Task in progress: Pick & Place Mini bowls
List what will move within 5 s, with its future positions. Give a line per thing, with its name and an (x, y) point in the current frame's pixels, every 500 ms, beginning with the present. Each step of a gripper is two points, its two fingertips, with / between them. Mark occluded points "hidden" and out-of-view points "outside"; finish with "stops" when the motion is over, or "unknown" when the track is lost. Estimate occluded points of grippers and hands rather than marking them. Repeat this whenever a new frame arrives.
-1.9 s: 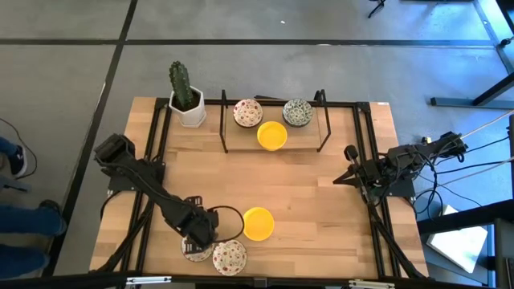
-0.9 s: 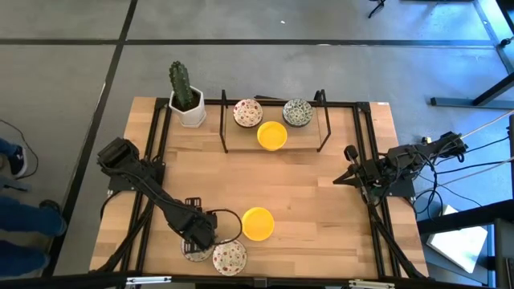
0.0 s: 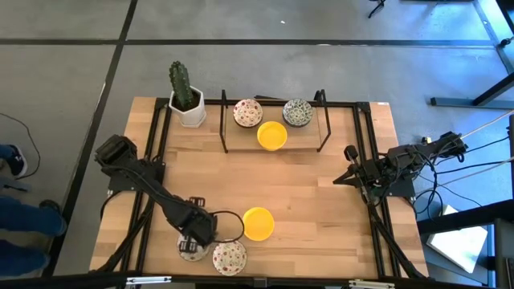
white floral bowl: (193, 245) (219, 180) (246, 116) (251, 105) (250, 108) (249, 110) stops
robot's left gripper: (196, 227)/(196, 228) (219, 190)/(219, 190) (247, 97)/(247, 97) (253, 90)/(253, 90) (245, 94)/(245, 95) (246, 99)/(246, 100) (244, 100)/(244, 100) (243, 102)/(243, 102) (243, 101)/(244, 102) (244, 97)/(245, 102) (247, 94)/(248, 99)

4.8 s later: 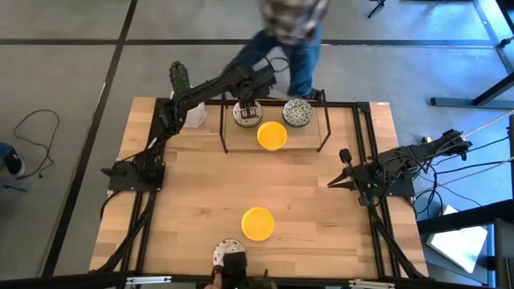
robot's left gripper: (246, 93)/(247, 101) (250, 102)/(250, 102) (251, 95)/(251, 95) (251, 97)/(251, 97) (253, 104)/(253, 104) (252, 112)/(252, 112) (249, 118)/(249, 118) (250, 122)/(250, 122) (249, 119)/(249, 119) (250, 101)/(250, 101) (238, 112)/(238, 112)

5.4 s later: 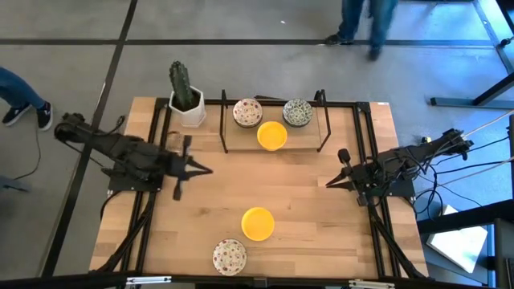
yellow bowl: (258, 224) (258, 224) (258, 224) (258, 224) (258, 224) (258, 224) (258, 224) (260, 202) (264, 166) (268, 130) (270, 134)
robot's left gripper: (214, 171)/(214, 171) (195, 159)/(195, 159) (200, 151)/(200, 152) (200, 142)/(200, 142) (203, 141)/(203, 141) (203, 144)/(203, 144) stops
robot's right gripper: (325, 188)/(325, 186) (320, 190)/(320, 188) (315, 190)/(315, 189) (288, 202)/(288, 202) (267, 225)/(263, 220) (260, 224)/(249, 211) (254, 223)/(246, 210) (250, 212)/(250, 212) (249, 180)/(249, 180) (264, 123)/(264, 123) (267, 124)/(267, 124)

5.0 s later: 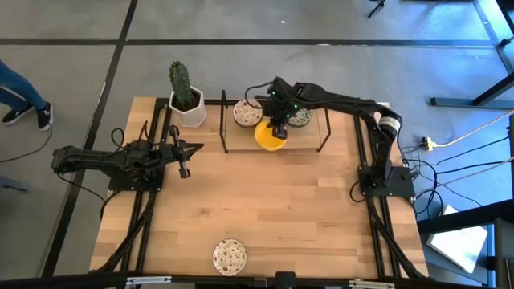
robot's left gripper: (204, 145)/(204, 145) (204, 145)/(204, 145) (204, 144)/(204, 145) (204, 145)/(204, 145) (204, 143)/(204, 143) (204, 143)/(204, 143) (205, 148)/(205, 148) (205, 152)/(205, 152) (211, 153)/(211, 153) (229, 181)/(229, 181) (226, 218)/(226, 220)
robot's right gripper: (267, 124)/(267, 124) (268, 122)/(268, 122) (270, 124)/(270, 121) (270, 122)/(271, 114) (279, 120)/(277, 112) (364, 138)/(364, 138) (363, 157)/(363, 157) (337, 171)/(336, 170) (332, 173)/(332, 173) stops

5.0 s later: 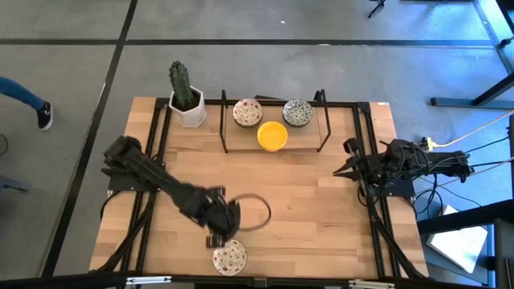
floral bowl with green outside: (230, 257) (230, 257) (230, 257) (230, 257) (224, 259) (221, 252) (221, 228) (220, 204) (219, 181) (238, 130) (248, 112)
robot's left gripper: (226, 218)/(226, 220) (226, 232)/(225, 244) (228, 230)/(227, 244) (230, 231)/(228, 244) (228, 237)/(226, 246) (226, 240)/(226, 240) (226, 203)/(226, 203) (194, 173)/(194, 173) (216, 166)/(216, 166) (234, 106)/(234, 107) (243, 100)/(243, 100)

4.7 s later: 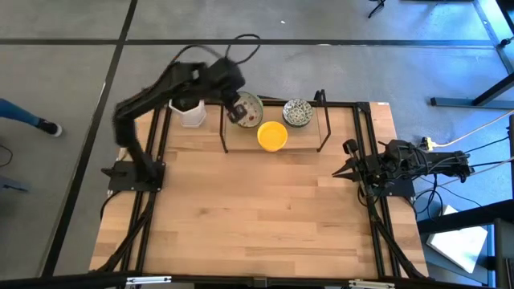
robot's left gripper: (238, 96)/(238, 96) (244, 103)/(244, 103) (243, 105)/(243, 105) (239, 101)/(239, 102) (238, 104)/(239, 105) (243, 102)/(244, 105) (247, 96)/(249, 101) (276, 93)/(276, 95) (281, 106)/(281, 106) (264, 111)/(264, 111) (261, 100)/(261, 100)

